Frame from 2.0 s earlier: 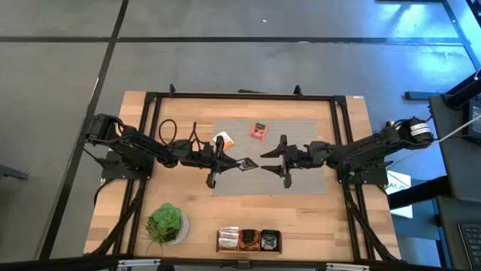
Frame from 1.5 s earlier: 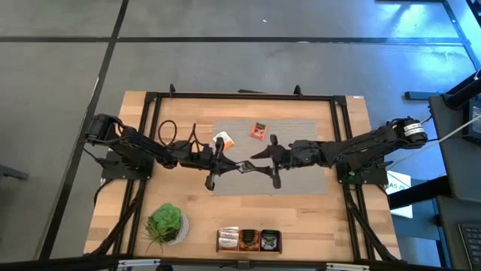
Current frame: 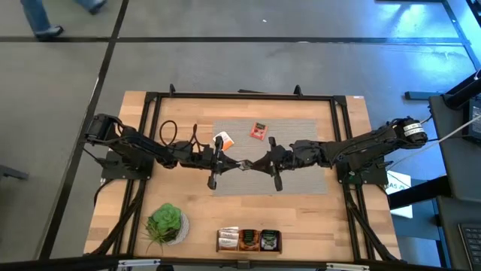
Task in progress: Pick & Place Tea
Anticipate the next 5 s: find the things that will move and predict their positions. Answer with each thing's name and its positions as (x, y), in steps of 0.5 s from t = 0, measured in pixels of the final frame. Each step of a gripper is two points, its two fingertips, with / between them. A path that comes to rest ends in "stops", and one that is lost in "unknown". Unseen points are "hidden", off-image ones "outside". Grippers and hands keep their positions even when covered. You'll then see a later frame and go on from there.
dark green tea packet: (245, 165) (254, 178) (266, 200) (272, 229) (268, 236) stops
robot's left gripper: (241, 164)/(240, 165) (241, 165)/(240, 170) (240, 169)/(238, 176) (241, 163)/(239, 170) (240, 164)/(239, 170) (239, 166)/(238, 172) (239, 166)/(238, 172) (239, 166)/(238, 172) (234, 155)/(236, 161) (221, 133)/(225, 137) (217, 134)/(221, 137)
robot's right gripper: (251, 168)/(250, 166) (252, 167)/(252, 167) (274, 200)/(274, 200) (281, 233)/(281, 233) (277, 246)/(277, 246) (276, 242)/(276, 241) (276, 243)/(275, 242) (276, 246)/(276, 238) (270, 202)/(270, 195) (254, 168)/(254, 162) (246, 145)/(247, 140)

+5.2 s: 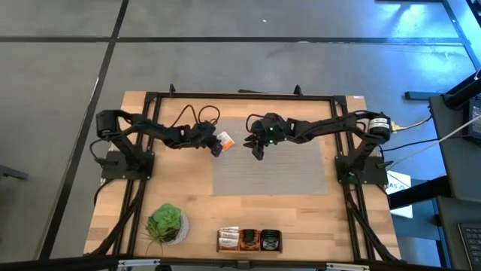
white and orange tea packet: (224, 141) (225, 141) (226, 142) (225, 142) (225, 143) (225, 143) (225, 143) (226, 149) (229, 160) (232, 167) (232, 165)
robot's left gripper: (217, 138)/(221, 142) (217, 139)/(221, 143) (218, 141)/(222, 145) (218, 141)/(222, 144) (218, 140)/(222, 144) (218, 140)/(222, 144) (219, 139)/(223, 144) (224, 131)/(227, 136) (225, 146)/(226, 151) (227, 154)/(227, 159) (229, 161)/(228, 166)
robot's right gripper: (244, 145)/(245, 141) (234, 148)/(239, 142) (233, 144)/(238, 140) (231, 147)/(236, 143) (231, 148)/(235, 145) (231, 148)/(233, 147) (233, 146)/(233, 146) (233, 147)/(233, 147) (238, 161)/(238, 161) stops

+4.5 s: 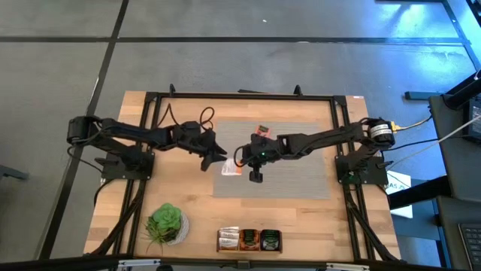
white and orange tea packet: (232, 167) (232, 165) (232, 163) (232, 162) (231, 170) (229, 187) (229, 208) (231, 232) (231, 239) stops
robot's left gripper: (227, 154)/(227, 159) (229, 161)/(228, 166) (229, 160)/(229, 165) (231, 160)/(230, 162) (230, 161)/(230, 162) (231, 174)/(231, 174) (229, 215)/(229, 215) (232, 245)/(232, 245) (228, 237)/(228, 237) (231, 238)/(231, 239) (229, 241)/(229, 241)
robot's right gripper: (241, 162)/(241, 162) (239, 162)/(239, 162) (242, 157)/(242, 157) (242, 160)/(242, 160) (243, 161)/(244, 159) (280, 159)/(284, 152) (269, 169)/(270, 162) stops

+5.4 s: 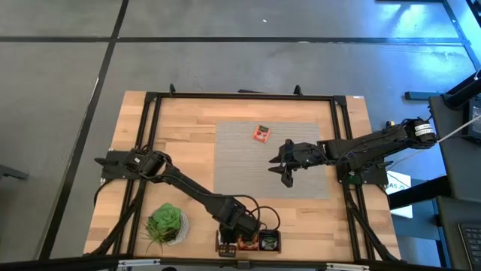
robot's left gripper: (230, 239)/(230, 241) (234, 233)/(233, 240) (248, 177)/(247, 184) (255, 139)/(257, 144) (258, 138)/(259, 141) (255, 133)/(256, 136) (257, 137)/(258, 139) stops
robot's right gripper: (269, 170)/(270, 163) (269, 170)/(270, 163) (269, 170)/(270, 162) (267, 160)/(269, 152) (270, 133)/(274, 129) (267, 130)/(271, 126) (266, 130)/(270, 126) (270, 125)/(275, 123) (267, 129)/(272, 127) (265, 129)/(268, 128) (267, 127)/(267, 127)

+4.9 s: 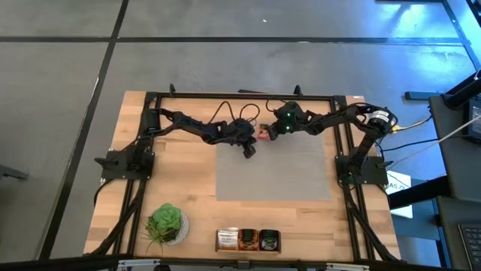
red tea packet: (264, 132) (257, 146) (256, 187) (251, 223) (248, 237) stops
robot's left gripper: (256, 140)/(257, 141) (249, 128)/(249, 129) (234, 135)/(235, 136) (235, 142)/(236, 144) (235, 153)/(235, 154) (235, 156)/(235, 158) (235, 156)/(235, 158) (235, 157)/(235, 158) (234, 180)/(234, 182) (251, 225)/(250, 227) (255, 237)/(254, 239)
robot's right gripper: (267, 128)/(267, 128) (260, 133)/(260, 133) (259, 186)/(259, 185) (250, 227)/(250, 227) (250, 244)/(250, 243) (252, 240)/(252, 240) (251, 239)/(252, 239) (251, 243)/(252, 238) (259, 237)/(260, 225) (277, 211)/(278, 202) (278, 213)/(279, 204)

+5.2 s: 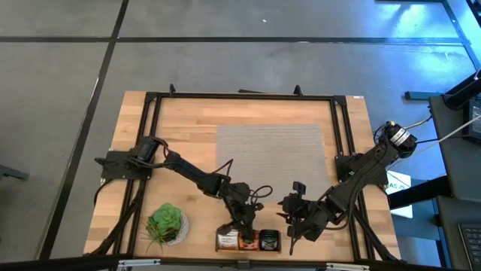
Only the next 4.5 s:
robot's left gripper: (253, 238)/(252, 240) (251, 241)/(250, 242) (252, 233)/(250, 234) (250, 180)/(249, 182) (229, 155)/(229, 157) (215, 149)/(215, 150) (208, 146)/(207, 148) (201, 138)/(201, 139) stops
robot's right gripper: (277, 214)/(279, 205) (277, 214)/(279, 205) (274, 204)/(276, 196) (276, 185)/(278, 177) (285, 174)/(285, 167) (293, 179)/(291, 171) (302, 174)/(299, 166) (306, 172)/(303, 164) stops

